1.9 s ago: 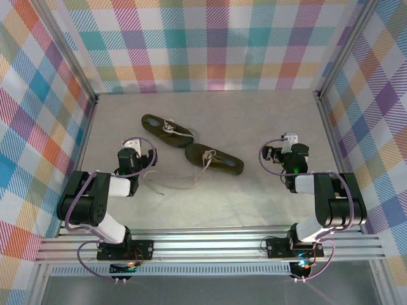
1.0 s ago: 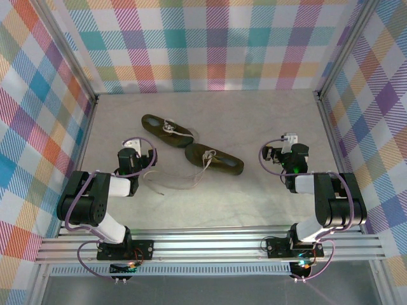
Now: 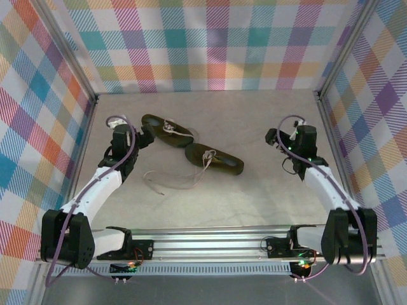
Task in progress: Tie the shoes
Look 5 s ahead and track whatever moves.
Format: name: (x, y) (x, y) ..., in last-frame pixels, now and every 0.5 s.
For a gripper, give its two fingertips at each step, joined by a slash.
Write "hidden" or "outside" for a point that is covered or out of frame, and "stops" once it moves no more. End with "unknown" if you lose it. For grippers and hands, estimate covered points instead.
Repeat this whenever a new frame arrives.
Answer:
olive green shoe: (214, 159) (214, 159) (214, 159) (212, 157) (223, 151) (234, 146) (239, 142) (237, 146) (235, 158) (234, 170) (233, 177)
cream shoelace: (184, 175) (184, 175) (184, 175) (184, 173) (191, 166) (204, 161) (212, 156) (213, 156) (211, 161) (209, 166) (207, 168)
robot's left gripper: (126, 137)/(146, 126) (146, 145)/(168, 139) (147, 147)/(169, 141) (147, 147)/(168, 141) (145, 147)/(166, 140) (176, 152)/(198, 154) (198, 162)/(217, 171) (204, 152)/(212, 155) (182, 142)/(183, 142) (189, 153)/(190, 153) (194, 154)/(195, 154)
robot's right gripper: (273, 132)/(291, 141) (233, 153)/(247, 150) (231, 160)/(243, 154) (227, 156)/(235, 151) (240, 153)/(240, 153) (256, 147)/(256, 147) (256, 147)/(257, 147) (258, 149)/(258, 149) (251, 177)/(251, 177) (238, 183)/(248, 185) (227, 162)/(242, 158)

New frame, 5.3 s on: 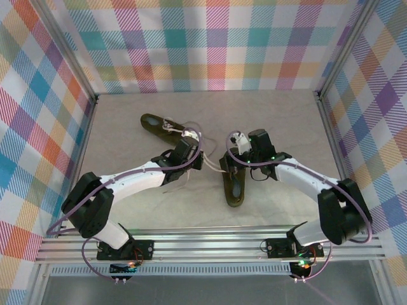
cream shoelace: (207, 166) (209, 165) (209, 165) (209, 164) (211, 163) (213, 159) (218, 162) (215, 165) stops
robot's left gripper: (196, 150)/(199, 151) (199, 145)/(201, 145) (199, 144)/(202, 144) (199, 144)/(201, 144) (198, 143)/(201, 144) (191, 142)/(203, 143) (192, 144)/(202, 146) (190, 147)/(198, 149) (194, 148)/(197, 149) (199, 147)/(200, 147) (208, 144)/(209, 144)
robot's right gripper: (221, 160)/(233, 154) (214, 156)/(224, 149) (212, 160)/(219, 152) (210, 159)/(217, 152) (207, 148)/(210, 145) (220, 138)/(220, 137) (233, 143)/(233, 143) (216, 150)/(216, 150) (217, 158)/(217, 158) (216, 162)/(217, 161) (217, 166)/(218, 165)

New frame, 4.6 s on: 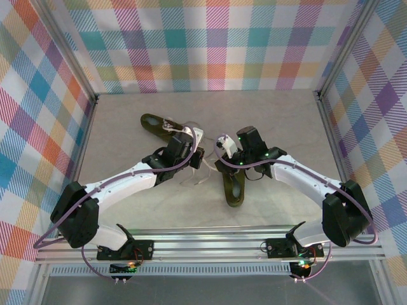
cream shoelace: (212, 168) (216, 168) (218, 167) (219, 167) (220, 167) (220, 168) stops
robot's left gripper: (200, 147)/(200, 147) (211, 144)/(211, 144) (224, 141)/(224, 141) (228, 146)/(230, 148) (209, 145)/(221, 151) (194, 144)/(204, 155) (194, 152)/(203, 167) (188, 156)/(199, 172) (175, 152)/(186, 169) (175, 144)/(193, 154) (178, 165)/(192, 166)
robot's right gripper: (215, 162)/(216, 161) (218, 166)/(219, 166) (223, 165)/(223, 165) (224, 164)/(224, 164) (226, 163)/(226, 163) (228, 161)/(228, 161) (230, 159)/(230, 159) (239, 158)/(239, 158) (238, 158)/(238, 158) (235, 157)/(235, 157) (235, 156)/(235, 155)

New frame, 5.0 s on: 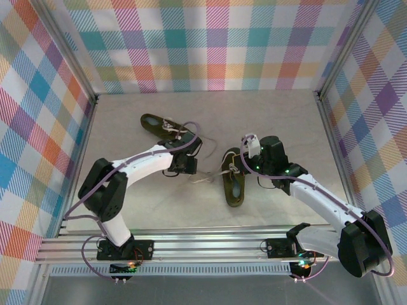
cream shoelace: (221, 171) (221, 171) (221, 168) (222, 165) (223, 162) (228, 164) (232, 166) (233, 168) (234, 169) stops
robot's left gripper: (178, 166)/(192, 167) (185, 170)/(195, 171) (191, 173)/(192, 173) (177, 155)/(177, 155) (199, 130)/(200, 130) (232, 142)/(232, 142) (240, 159)/(241, 159) (240, 168)/(243, 170) (228, 162)/(235, 164) (213, 152)/(223, 153) (207, 165)/(214, 165)
robot's right gripper: (235, 156)/(235, 155) (235, 156)/(235, 156) (235, 157)/(235, 157) (240, 152)/(240, 152) (233, 151)/(233, 151) (237, 156)/(237, 156) (241, 154)/(241, 154) (246, 154)/(246, 154) (246, 157)/(246, 157) (245, 159)/(245, 159) (244, 162)/(244, 162)

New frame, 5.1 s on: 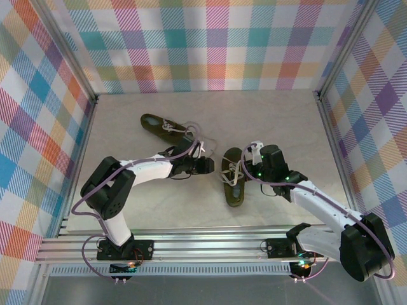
robot's left gripper: (208, 167)/(215, 166) (217, 166)/(223, 166) (220, 169)/(225, 167) (221, 170)/(228, 168) (218, 173)/(225, 171) (224, 172)/(227, 170) (220, 168)/(220, 168) (210, 157)/(211, 157) (209, 162)/(209, 162) (204, 167)/(205, 167) (201, 167)/(201, 167)
robot's right gripper: (243, 162)/(244, 162) (243, 163)/(243, 163) (243, 163)/(243, 163) (243, 163)/(243, 163) (243, 163)/(243, 163) (243, 163)/(243, 163) (241, 164)/(241, 164) (227, 171)/(233, 167) (240, 156)/(251, 154) (220, 156)/(230, 151) (218, 154)/(225, 146)

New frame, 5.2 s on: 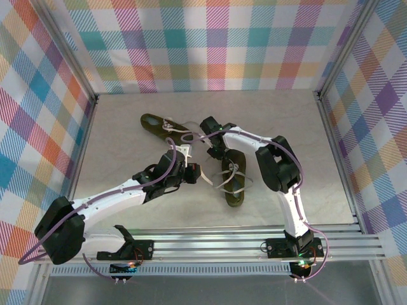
cream shoelace: (226, 177) (224, 168) (223, 166) (224, 166) (218, 164) (212, 161) (214, 160) (213, 166) stops
robot's left gripper: (200, 167)/(200, 167) (191, 148)/(192, 148) (180, 126)/(180, 126) (182, 131)/(183, 131) (177, 143)/(177, 143) (175, 134)/(175, 133) (187, 127)/(187, 127) (186, 129)/(186, 129) (182, 127)/(182, 127) stops
robot's right gripper: (220, 152)/(223, 148) (235, 132)/(236, 132) (261, 134)/(261, 134) (240, 142)/(240, 142) (223, 119)/(224, 119) (187, 112)/(187, 112) (214, 112)/(214, 112) (212, 137)/(225, 136) (214, 153)/(225, 141) (204, 171)/(207, 155) (200, 163)/(202, 155)

